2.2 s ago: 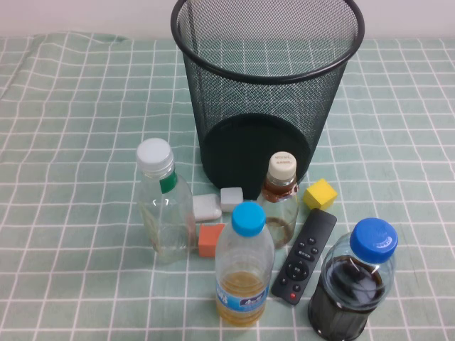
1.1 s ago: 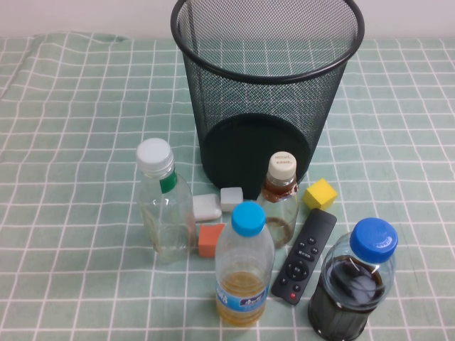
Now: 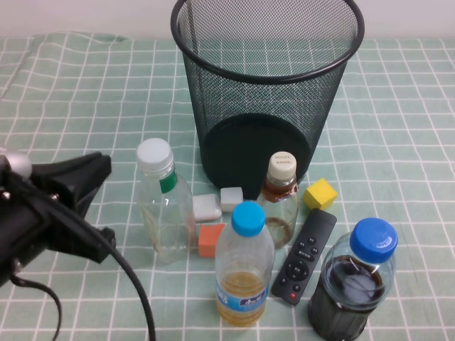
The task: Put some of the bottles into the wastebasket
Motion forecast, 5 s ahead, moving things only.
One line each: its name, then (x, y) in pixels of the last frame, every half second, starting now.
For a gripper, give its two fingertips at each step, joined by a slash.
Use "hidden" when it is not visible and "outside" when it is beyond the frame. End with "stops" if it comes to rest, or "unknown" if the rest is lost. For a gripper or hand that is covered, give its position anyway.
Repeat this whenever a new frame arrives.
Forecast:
clear bottle with white cap: (166, 203) (166, 203) (166, 203) (150, 198) (110, 186) (152, 35) (208, 33) (249, 70) (250, 105) (255, 126) (255, 126)
left gripper: (98, 154)/(109, 160) (109, 158)/(140, 172) (131, 140)/(187, 165) (134, 136)/(182, 155) (107, 122)/(144, 132) outside outside (268, 7)/(289, 19) (275, 26)/(285, 51) outside outside

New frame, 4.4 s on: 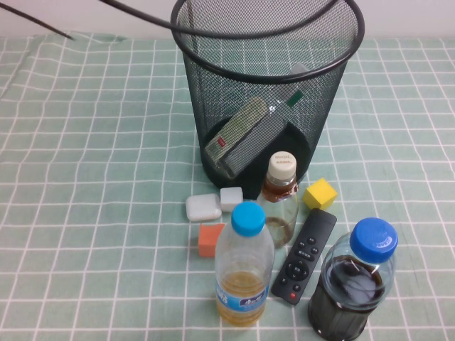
left gripper: outside outside outside (19, 247)/(31, 254) (0, 249)/(4, 255) outside outside outside outside outside outside

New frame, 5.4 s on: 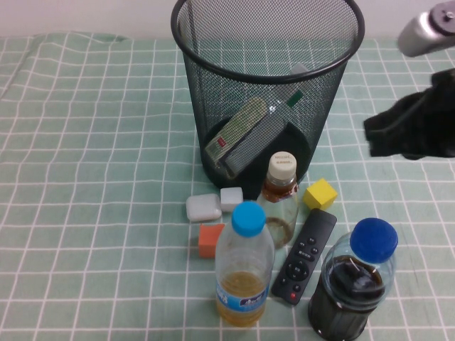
small coffee bottle with cream cap: (278, 202) (278, 202) (278, 202) (277, 201) (275, 199) (269, 197) (256, 200) (250, 200) stops
right gripper: (366, 135)/(365, 124) (274, 168)/(287, 140) (260, 174)/(276, 145) (257, 176)/(272, 151) (261, 174)/(275, 151) (261, 169)/(274, 147) (263, 168)/(270, 150) (249, 161)/(261, 141) (232, 161)/(245, 138) (228, 159)/(240, 136) (220, 155)/(233, 132)

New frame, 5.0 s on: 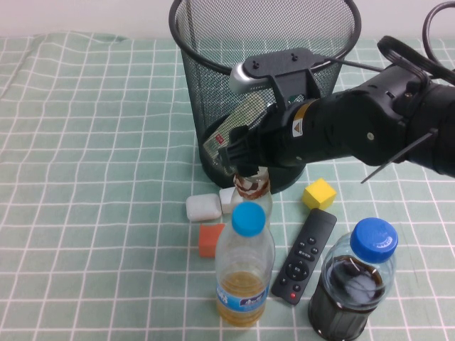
small coffee bottle with cream cap: (252, 201) (252, 201) (252, 201) (252, 201) (256, 197) (270, 184) (290, 144) hidden hidden (272, 63) (261, 74)
right gripper: (220, 155)/(233, 132) (227, 159)/(240, 136) (227, 171)/(235, 148) (227, 170)/(235, 146) (230, 166)/(242, 143) (245, 151)/(264, 123) (288, 102)/(321, 73) outside outside (271, 17)/(260, 6) outside

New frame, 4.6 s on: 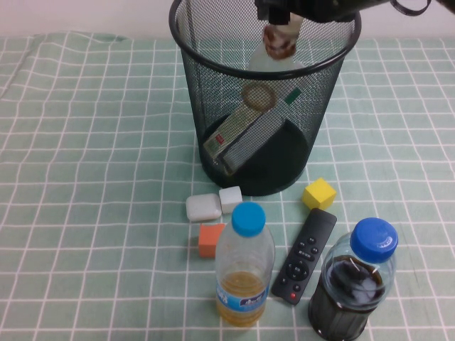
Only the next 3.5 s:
small coffee bottle with cream cap: (272, 63) (259, 76) (246, 90) stops

